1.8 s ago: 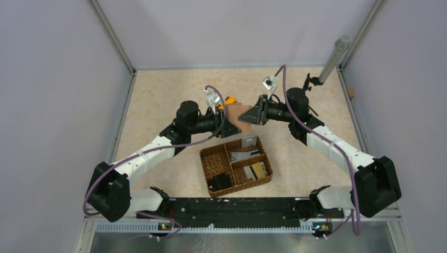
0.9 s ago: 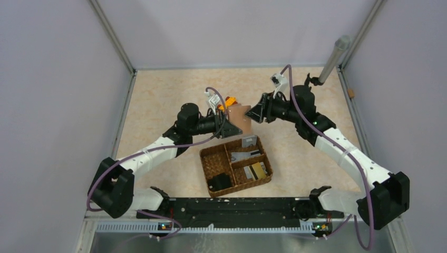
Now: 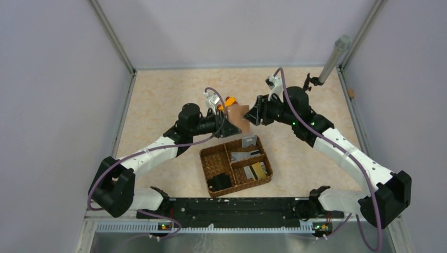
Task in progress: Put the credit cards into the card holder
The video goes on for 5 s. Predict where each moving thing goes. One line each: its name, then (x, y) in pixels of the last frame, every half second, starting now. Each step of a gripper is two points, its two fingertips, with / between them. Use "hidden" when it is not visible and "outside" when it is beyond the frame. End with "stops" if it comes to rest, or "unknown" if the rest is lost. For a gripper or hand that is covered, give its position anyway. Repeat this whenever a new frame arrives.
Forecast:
brown leather card holder: (238, 120) (239, 120) (238, 122) (241, 127) (243, 131) (243, 131) (240, 130) (237, 129) stops
robot's left gripper: (240, 130)/(241, 130) (241, 131)/(242, 132) (242, 135)/(244, 135) (243, 140)/(244, 140) (245, 145)/(246, 145) (246, 141)/(248, 145) (242, 138)/(243, 139) (239, 136)/(239, 136) stops
robot's right gripper: (244, 115)/(251, 113) (242, 117)/(248, 116) (237, 120)/(239, 119) (238, 116)/(248, 113) (237, 123)/(240, 119) (238, 123)/(238, 123) (242, 120)/(242, 120) (247, 120)/(253, 116) (254, 124)/(258, 122) (252, 126)/(255, 125) (251, 127)/(253, 127)

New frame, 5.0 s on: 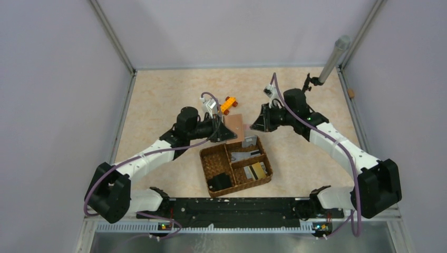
robot's right gripper: (251, 127)/(252, 127) (249, 127)/(249, 127) (239, 128)/(239, 128) (237, 125)/(237, 125) (236, 126)/(236, 126) (235, 128)/(235, 128) (235, 125)/(235, 125) (234, 126)/(234, 126) (234, 129)/(234, 129) (237, 127)/(244, 125) (237, 131)/(240, 131)

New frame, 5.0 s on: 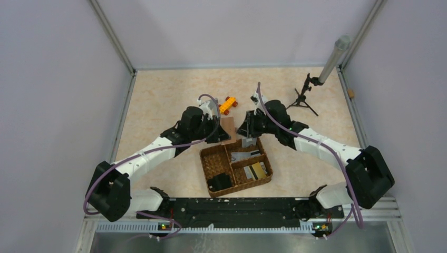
brown leather card holder: (228, 131) (228, 131) (228, 132) (226, 133) (224, 136) (224, 136) (224, 137) (223, 138) stops
robot's left gripper: (229, 137)/(230, 137) (229, 138)/(230, 137) (228, 138)/(230, 138) (227, 139)/(229, 139) (225, 142)/(227, 142) (225, 143)/(227, 143) (225, 143)/(227, 143) (225, 144)/(226, 144) stops
robot's right gripper: (237, 131)/(240, 131) (238, 131)/(239, 130) (239, 131)/(240, 130) (235, 130)/(235, 130) (229, 135)/(229, 135) (228, 137)/(228, 137) (228, 135)/(228, 135) (227, 137)/(227, 137) (226, 138)/(226, 138) stops

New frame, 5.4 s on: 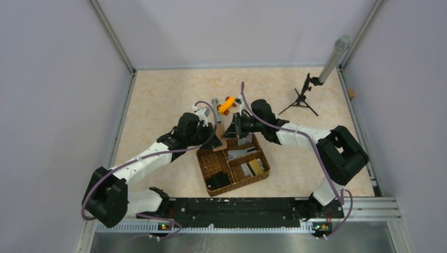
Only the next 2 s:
brown leather card holder: (219, 137) (219, 122) (201, 120) (198, 125) (197, 126)
robot's left gripper: (221, 144)/(223, 144) (220, 129)/(221, 128) (204, 126)/(205, 125) (178, 126)/(193, 117) (146, 114)/(165, 105)
robot's right gripper: (222, 137)/(222, 137) (228, 128)/(233, 127) (255, 117)/(263, 117) (269, 113)/(282, 114) (292, 107)/(309, 109)

